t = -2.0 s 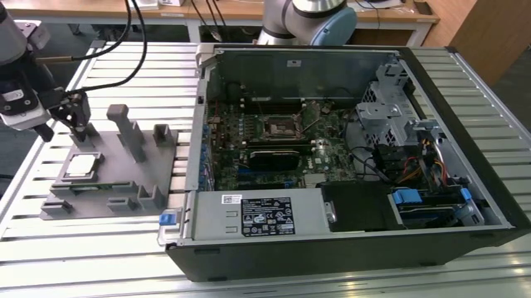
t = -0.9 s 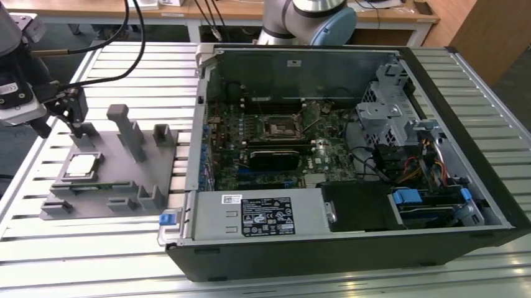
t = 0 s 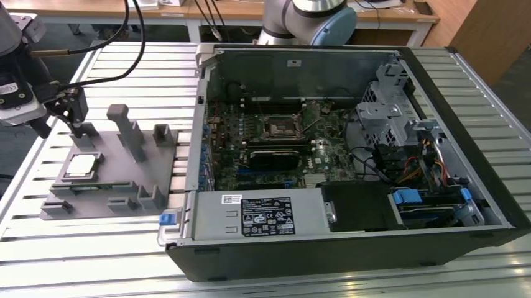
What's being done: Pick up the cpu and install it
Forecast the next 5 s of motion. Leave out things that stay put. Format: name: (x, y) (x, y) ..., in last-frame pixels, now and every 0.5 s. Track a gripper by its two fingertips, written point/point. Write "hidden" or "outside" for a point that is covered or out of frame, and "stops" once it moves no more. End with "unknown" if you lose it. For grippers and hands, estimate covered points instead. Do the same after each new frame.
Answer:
gripper: (86, 141)/(57, 142) (89, 140)/(53, 141) (89, 141)/(52, 142) (89, 142)/(52, 143) (89, 142)/(52, 144) (89, 143)/(53, 144) (87, 144)/(56, 145) (86, 145)/(59, 145) (82, 145)/(64, 146) (78, 146)/(70, 146) (76, 147)/(72, 147)

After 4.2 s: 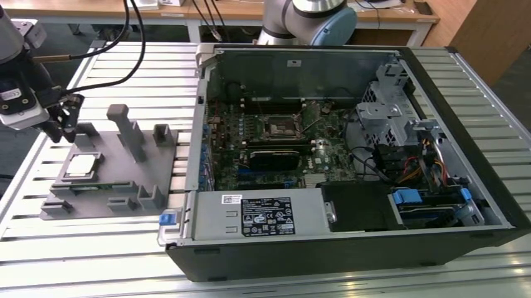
gripper: (81, 146)/(66, 146) (76, 146)/(72, 146) (76, 147)/(72, 147) (81, 147)/(67, 148) (87, 148)/(59, 149) (90, 149)/(55, 150) (91, 151)/(57, 152) (92, 153)/(58, 154) (93, 154)/(59, 155) stops

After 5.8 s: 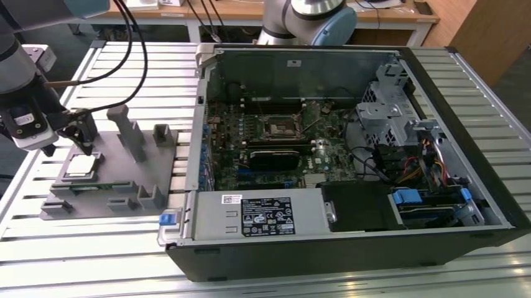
gripper: (95, 158)/(62, 159) (96, 159)/(62, 160) (96, 160)/(63, 161) (97, 162)/(64, 163) (98, 163)/(65, 164) (99, 164)/(66, 165) (100, 165)/(67, 166) (100, 166)/(68, 167) stops

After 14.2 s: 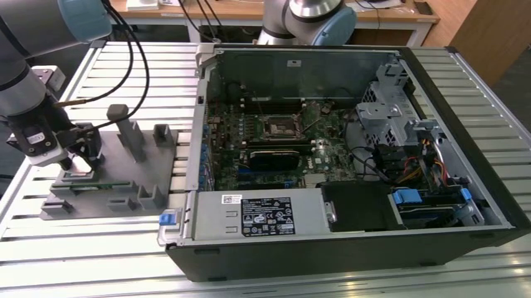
square silver CPU: (81, 165) (79, 162) (76, 159) (74, 155) (69, 150) (63, 144) (58, 139) (53, 133) (49, 128) (45, 123) (41, 118)
gripper: (100, 170)/(78, 172) (99, 169)/(76, 170) (97, 166)/(74, 167) (94, 163)/(71, 164) (90, 158)/(66, 159) (86, 152)/(61, 154) (81, 147)/(56, 148) (77, 141)/(51, 143) (73, 137)/(47, 138) (70, 133)/(43, 134) (66, 128)/(38, 129)

